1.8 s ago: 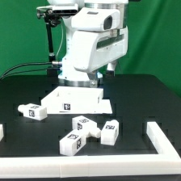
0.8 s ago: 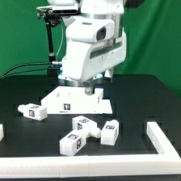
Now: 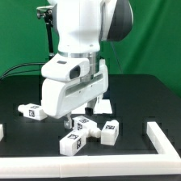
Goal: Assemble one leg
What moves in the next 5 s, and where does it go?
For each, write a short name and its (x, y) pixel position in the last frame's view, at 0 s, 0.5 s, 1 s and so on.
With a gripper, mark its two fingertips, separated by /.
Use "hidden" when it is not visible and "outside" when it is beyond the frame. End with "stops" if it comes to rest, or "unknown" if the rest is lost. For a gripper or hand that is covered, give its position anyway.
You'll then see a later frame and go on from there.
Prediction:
white table leg with tags: (86, 126) (86, 126) (86, 126) (86, 126) (86, 126) (88, 125) (68, 125) (49, 126) (46, 126) stops
white table leg with tags: (74, 142) (74, 142) (75, 142) (74, 142) (74, 142) (74, 142) (72, 143) (70, 144) stops
gripper: (70, 127)/(87, 117) (72, 129)/(88, 119) (72, 130)/(88, 120) (77, 123)/(94, 114) (73, 130)/(90, 121) (78, 128)/(85, 123) (57, 126)/(66, 122) (36, 128)/(45, 124) (32, 129)/(48, 123) (41, 114)/(67, 111) (58, 114)/(86, 113)

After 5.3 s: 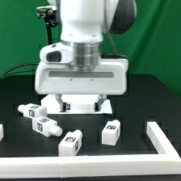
white table leg with tags: (111, 133) (112, 133) (113, 133) (115, 133) (115, 105) (120, 104) (130, 110) (134, 110) stops
gripper: (64, 112)/(91, 112) (99, 120)/(127, 122) (101, 130)/(128, 132) (108, 131)/(120, 132) (110, 104)/(121, 105) (118, 102)/(129, 103) (126, 108)/(136, 109) (129, 108)/(141, 108) (110, 93)/(135, 93) (102, 97)/(129, 96) (77, 103)/(107, 102)

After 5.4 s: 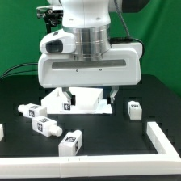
white table leg with tags: (70, 144) (70, 144) (70, 144) (77, 132) (87, 113) (91, 107) (102, 103) (108, 107) (110, 110) stops
gripper: (74, 105)/(105, 104) (54, 134)/(86, 135) (51, 149)/(82, 150) (60, 149)/(74, 150) (79, 113)/(91, 114) (84, 109)/(96, 110) (99, 104)/(110, 105) (104, 111)/(114, 112) (104, 113)/(117, 114) (88, 98)/(111, 99) (85, 95)/(108, 96)

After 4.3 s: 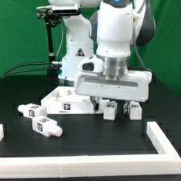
white square tabletop: (73, 100) (73, 100) (73, 100) (73, 100) (73, 100) (73, 100) (73, 100) (73, 100) (73, 100) (76, 99) (80, 97)
gripper: (97, 107)/(119, 109) (85, 95)/(108, 96) (77, 95)/(101, 95) (65, 96)/(87, 93) (60, 98)/(80, 93) (59, 100)/(77, 94) (60, 103)/(71, 97) (59, 104)/(71, 98) (61, 112)/(72, 105) (64, 110)/(70, 107) (67, 108)/(67, 108)

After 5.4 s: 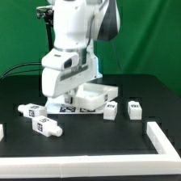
white square tabletop: (83, 95) (85, 92) (87, 89) (89, 87) (93, 99) (97, 111) (106, 116) (110, 120) (117, 135) (118, 137) (119, 139)
gripper: (69, 101)/(70, 101) (78, 76)/(79, 75) (78, 82)/(79, 81) (61, 90)/(63, 90) (53, 98)/(55, 98) (58, 110)/(60, 110) (63, 113)/(65, 113) (70, 119)/(72, 119) (77, 133)/(79, 134) (80, 142)/(82, 142) (76, 143)/(85, 143)

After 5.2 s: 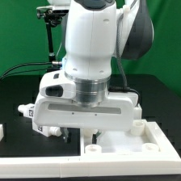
white table leg with tags: hidden (110, 110) (110, 110) (110, 110) (110, 110) (110, 110) (110, 110) (110, 110) (110, 105) (110, 96) (110, 88)
gripper: (73, 143)/(88, 144) (77, 121)/(106, 121) (88, 108)/(117, 108) (88, 105)/(115, 108) (89, 97)/(115, 99) (93, 99)/(119, 102) (96, 101)/(121, 103) (95, 109)/(118, 112) (99, 110)/(120, 113) (104, 109)/(114, 110) (105, 90)/(118, 91)

